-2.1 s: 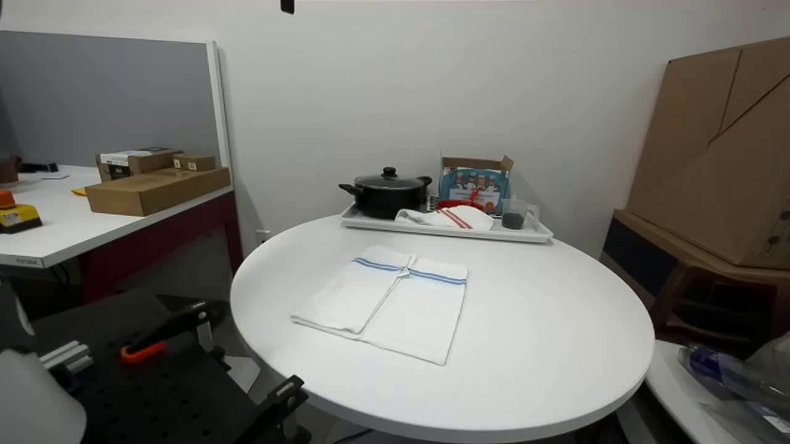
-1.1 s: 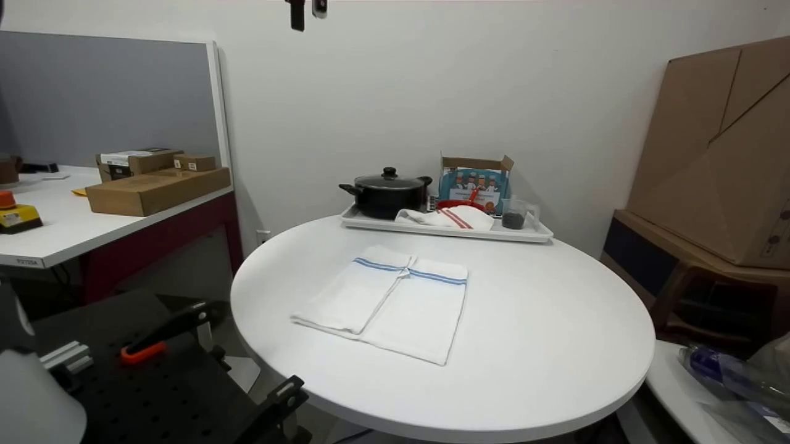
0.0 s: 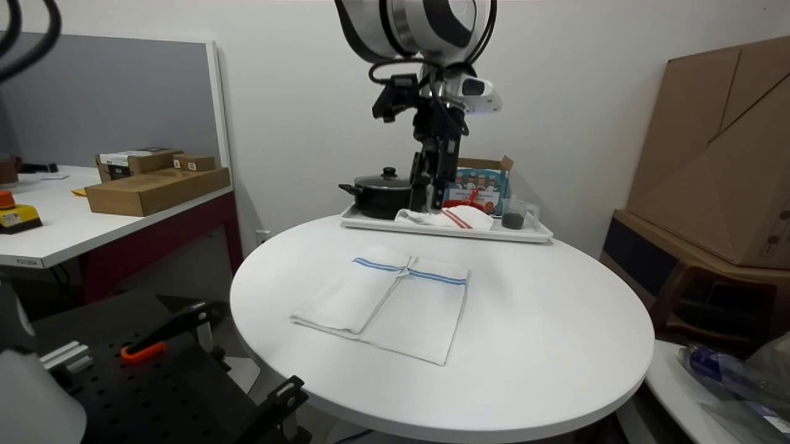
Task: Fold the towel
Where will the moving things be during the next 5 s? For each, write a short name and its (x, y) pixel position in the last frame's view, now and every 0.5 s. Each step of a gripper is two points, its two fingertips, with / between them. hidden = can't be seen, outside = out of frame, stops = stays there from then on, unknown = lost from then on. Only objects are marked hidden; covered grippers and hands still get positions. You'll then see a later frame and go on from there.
gripper: (436, 214)/(418, 213) (463, 238)/(454, 223) (464, 238)/(457, 221) (436, 254)/(434, 240) (429, 271)/(428, 258) (445, 294)/(449, 281) (457, 329)/(451, 316) (464, 348)/(453, 325) (431, 366)/(418, 336) (426, 369)/(414, 336) (440, 373)/(430, 337)

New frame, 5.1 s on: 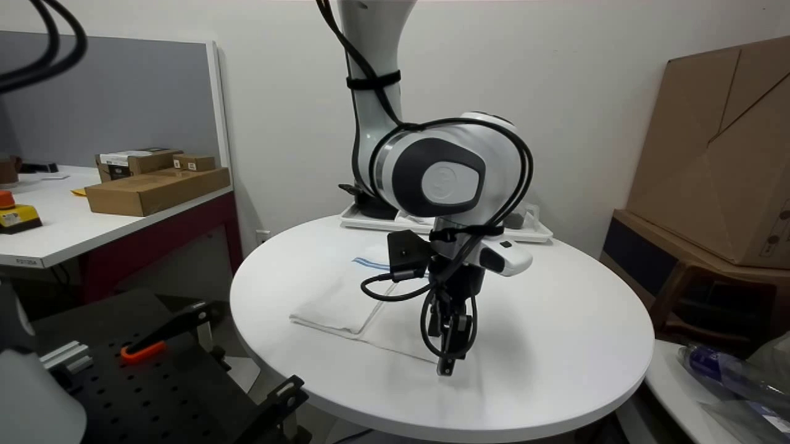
white towel with blue stripes: (390, 302) (390, 302) (391, 303) (391, 304) (393, 303) (398, 299) (402, 296) (406, 296) (386, 298) (355, 302) (346, 305)
gripper: (443, 372)/(433, 337) (455, 363)/(444, 329) (445, 371)/(434, 338) (447, 367)/(440, 346) (439, 353)/(438, 349) (445, 320)/(445, 320) (470, 292)/(470, 291) (435, 281)/(435, 281) (382, 273)/(381, 273) (323, 310)/(323, 310) (326, 321)/(325, 321)

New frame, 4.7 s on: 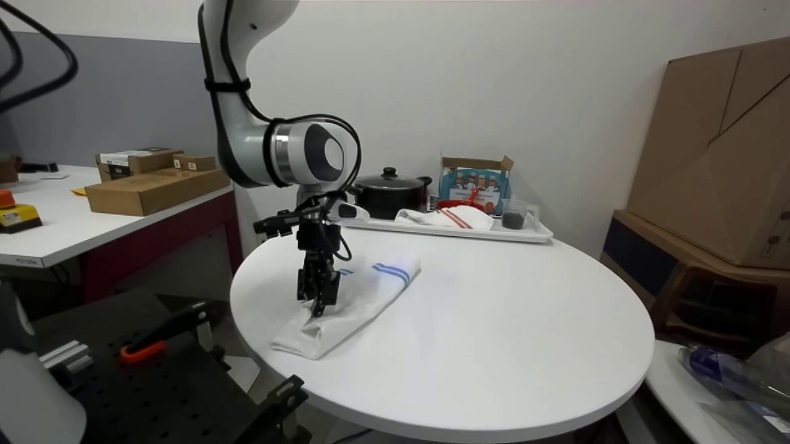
white towel with blue stripes: (344, 303) (346, 306) (346, 306) (341, 314) (338, 319) (337, 319) (336, 320) (334, 320) (331, 321) (325, 317) (318, 312)
gripper: (318, 320)/(318, 320) (331, 317)/(331, 317) (332, 303)/(332, 303) (328, 302)/(325, 304) (361, 271)/(334, 291) (377, 262)/(336, 285) (409, 288)/(365, 307) (407, 310)/(364, 322) (379, 323)/(338, 331) (350, 312)/(312, 323) (349, 297)/(321, 304)

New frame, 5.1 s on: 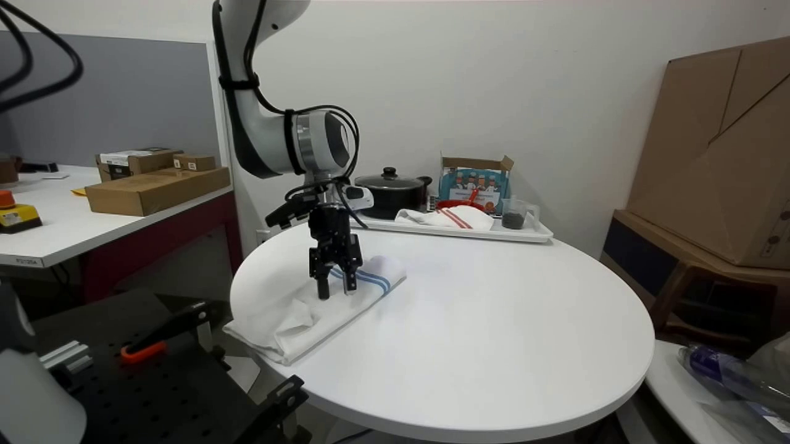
white towel with blue stripes: (316, 311) (316, 311) (316, 311) (316, 311) (316, 311) (317, 310) (323, 306) (336, 299) (372, 277) (397, 259) (393, 262)
gripper: (351, 293)/(327, 297) (360, 281)/(345, 278) (376, 254)/(372, 245) (378, 243)/(386, 234) (381, 258)/(395, 250) (380, 273)/(391, 267) (378, 279)/(381, 277) (385, 272)/(386, 271) (416, 238)/(416, 238) (428, 215)/(428, 214) (404, 238)/(405, 238)

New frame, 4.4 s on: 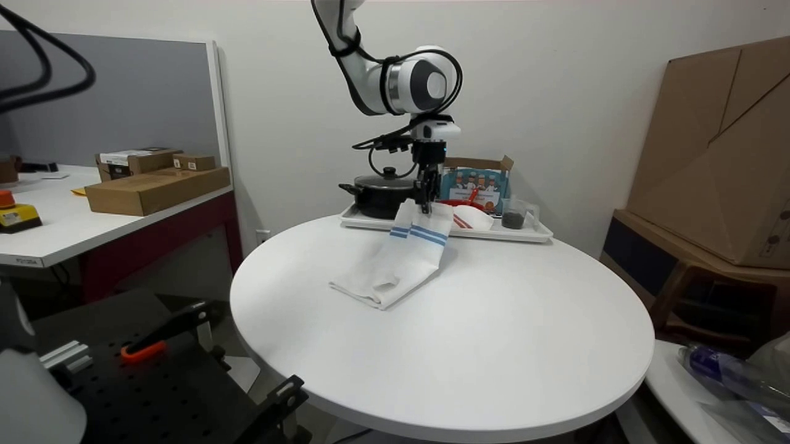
white towel with blue stripes: (397, 259) (394, 261) (391, 263) (388, 265) (389, 258) (386, 268) (385, 283) (380, 297) (372, 302) (364, 294) (359, 287)
gripper: (427, 217)/(428, 216) (411, 232)/(411, 232) (387, 254)/(387, 253) (391, 232)/(392, 231) (396, 208)/(396, 208) (394, 224)/(394, 223) (401, 270)/(400, 270) (400, 309)/(396, 309) (392, 326)/(378, 323) (370, 315)/(359, 308) (359, 271)/(350, 265)

